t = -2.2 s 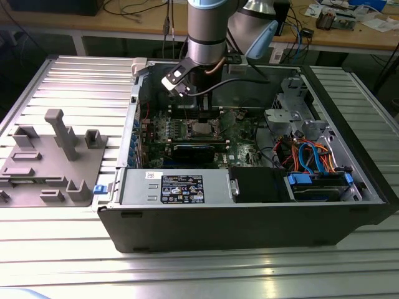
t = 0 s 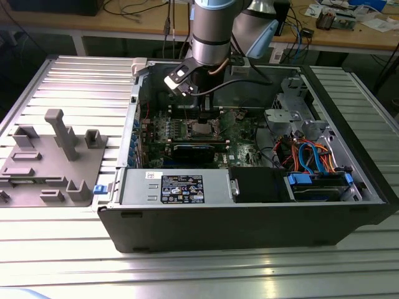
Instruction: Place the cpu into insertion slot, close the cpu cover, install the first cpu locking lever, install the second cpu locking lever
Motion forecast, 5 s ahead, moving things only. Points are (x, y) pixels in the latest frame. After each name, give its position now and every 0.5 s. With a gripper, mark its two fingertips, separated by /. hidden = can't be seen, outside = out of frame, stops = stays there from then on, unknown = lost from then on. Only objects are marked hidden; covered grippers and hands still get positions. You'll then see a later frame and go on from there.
gripper: (202, 123)/(202, 123) (202, 122)/(202, 122) (202, 121)/(202, 121) (203, 120)/(203, 120) (203, 119)/(203, 118) (203, 117)/(203, 117) (203, 115)/(203, 115) (203, 114)/(203, 114) (204, 112)/(204, 112) (204, 110)/(204, 110) (204, 109)/(204, 109)

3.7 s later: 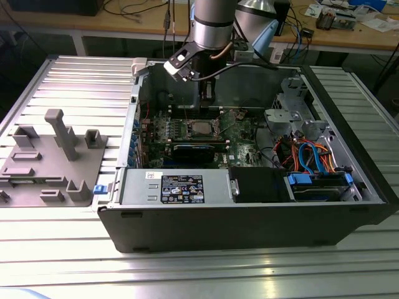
gripper: (203, 113)/(203, 113) (204, 112)/(204, 111) (204, 110)/(204, 110) (204, 108)/(204, 108) (204, 108)/(204, 108) (204, 108)/(204, 108) (206, 108)/(206, 108) (207, 108)/(207, 108) (208, 108)/(208, 108) stops

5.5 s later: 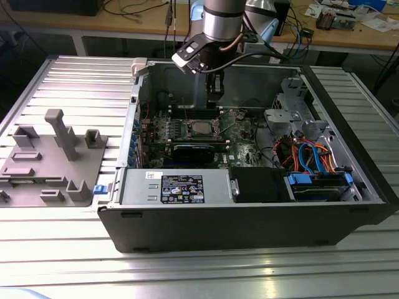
gripper: (211, 108)/(211, 108) (212, 108)/(212, 108) (212, 108)/(212, 108) (212, 108)/(212, 108) (213, 108)/(213, 108) (215, 108)/(215, 108) (216, 108)/(216, 108) stops

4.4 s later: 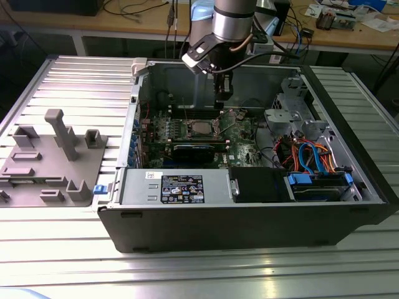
gripper: (218, 108)/(218, 108) (219, 108)/(219, 108) (219, 108)/(219, 108) (221, 108)/(221, 108) (223, 109)/(222, 109) (225, 110)/(225, 110) (228, 111)/(228, 110) (230, 111)/(230, 111) (234, 112)/(234, 112) (237, 112)/(237, 112) (241, 113)/(241, 112)

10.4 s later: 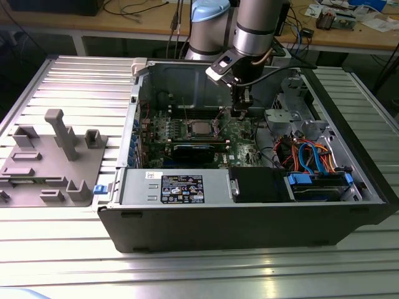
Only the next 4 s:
gripper: (235, 116)/(235, 116) (235, 116)/(235, 116) (234, 116)/(234, 116) (233, 116)/(233, 116) (232, 116)/(232, 116) (231, 116)/(231, 116) (226, 116)/(226, 116) stops

